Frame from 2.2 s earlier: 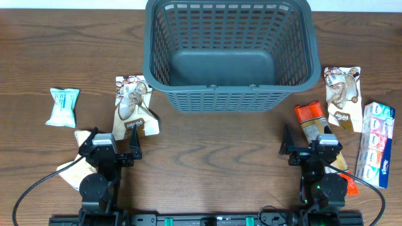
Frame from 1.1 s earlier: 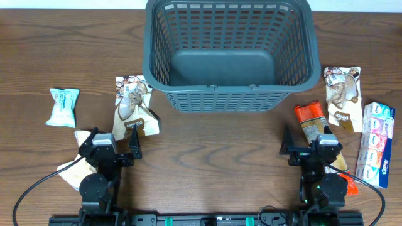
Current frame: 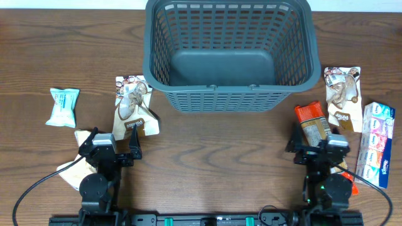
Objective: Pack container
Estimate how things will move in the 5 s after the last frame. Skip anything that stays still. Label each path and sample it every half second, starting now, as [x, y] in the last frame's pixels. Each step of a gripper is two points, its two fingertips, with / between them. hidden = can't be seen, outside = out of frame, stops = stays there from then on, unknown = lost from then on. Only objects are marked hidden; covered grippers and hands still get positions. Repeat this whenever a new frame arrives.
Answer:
robot's right gripper: [299, 124]/[333, 129] [309, 124]/[347, 130] [309, 150]/[348, 148] [323, 136]/[360, 133] [322, 124]/[350, 115] [320, 130]/[348, 122] [308, 141]/[335, 135] [307, 143]/[332, 137] [310, 141]/[329, 138] [316, 136]/[321, 135] [317, 130]/[320, 130]

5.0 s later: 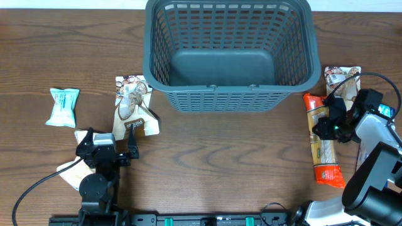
orange spaghetti packet: [324, 140] [330, 125] [345, 99] [356, 71] [325, 45] [265, 31] [242, 35] [234, 62] [233, 78] [225, 88] [224, 89]
beige and brown snack pouch: [344, 98] [351, 91] stops
robot's right gripper: [317, 130]/[320, 130] [327, 114]/[329, 114] [337, 93]/[340, 93] [366, 53]/[370, 53] [311, 32]/[316, 29] [254, 15]/[257, 11] [227, 36]/[228, 33] [225, 71]/[226, 68] [223, 84]/[227, 69] [215, 53]/[224, 29] outside

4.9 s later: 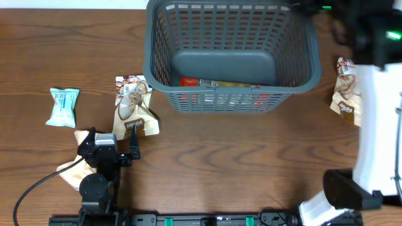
beige and brown snack pouch: [352, 90] [352, 90] [352, 90] [352, 90] [352, 90] [346, 86] [343, 74] [343, 48] [320, 28] [237, 33] [209, 40]
robot's right gripper: outside [384, 37]/outside [364, 65]/[390, 76] [342, 85]/[365, 94] [340, 87]/[356, 93] [340, 86]/[344, 88] [335, 76]/[339, 77] [370, 29]/[375, 29] [297, 9]/[302, 5] [221, 35]/[222, 30] [206, 46]/[207, 42]

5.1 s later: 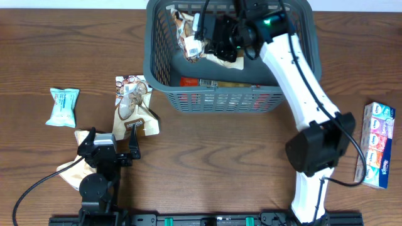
beige and brown snack pouch: [206, 41] [205, 65] stops
Kleenex tissue multipack: [376, 145] [376, 145] [376, 145] [376, 145] [376, 145] [376, 145] [376, 145] [375, 144] [373, 143] [370, 144] [368, 126]
robot's right gripper: [205, 49]/[206, 46] [202, 60]/[206, 46] [216, 43]/[226, 29] [365, 2]/[397, 4] outside [396, 108]/outside [375, 131]/outside [362, 136]/[390, 150] [360, 135]/[388, 148] [360, 140]/[380, 148] [359, 138]/[372, 144]

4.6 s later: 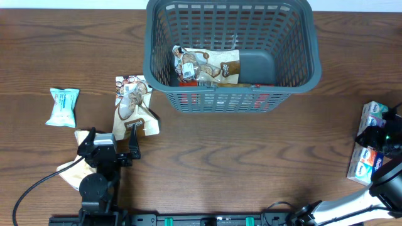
Kleenex tissue multipack: [369, 144] [368, 121] [365, 84] [345, 33] [279, 26] [259, 31] [250, 50] [241, 63] [236, 66] stops
robot's left gripper: [98, 125]/[132, 125] [98, 125]/[132, 125] [98, 125]/[133, 125] [98, 125]/[133, 125] [100, 125]/[135, 126] [100, 125]/[135, 126] [101, 125]/[135, 126] [101, 125]/[135, 126] [101, 125]/[135, 126] [101, 125]/[135, 126] [100, 134]/[134, 133]
robot's right gripper: [360, 141]/[377, 148] [358, 134]/[370, 141] [364, 71]/[378, 74] [327, 25]/[344, 16] [270, 36]/[279, 19] [253, 42]/[258, 26] [244, 63]/[247, 50] [239, 76]/[247, 50] [221, 42]/[237, 18] outside [356, 53]/[393, 68]

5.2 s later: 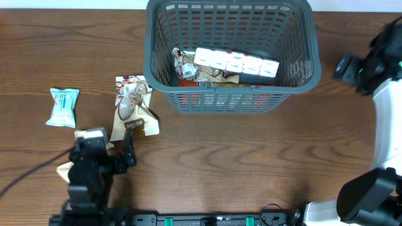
beige and brown snack pouch: [134, 107] [134, 107] [134, 107] [134, 107] [134, 107] [133, 107] [131, 108] [128, 106] [122, 94] [113, 74] [122, 56]
robot's left gripper: [93, 133]/[129, 130] [93, 105]/[130, 103] [96, 94]/[130, 91] [102, 89]/[133, 89] [111, 97]/[139, 98] [114, 98]/[141, 99] [122, 103]/[147, 105] [130, 103]/[138, 104] [126, 88]/[131, 88] [103, 67]/[110, 68] [108, 62]/[116, 62]
robot's right gripper: [336, 75]/[368, 90] [304, 113]/[329, 127] stops

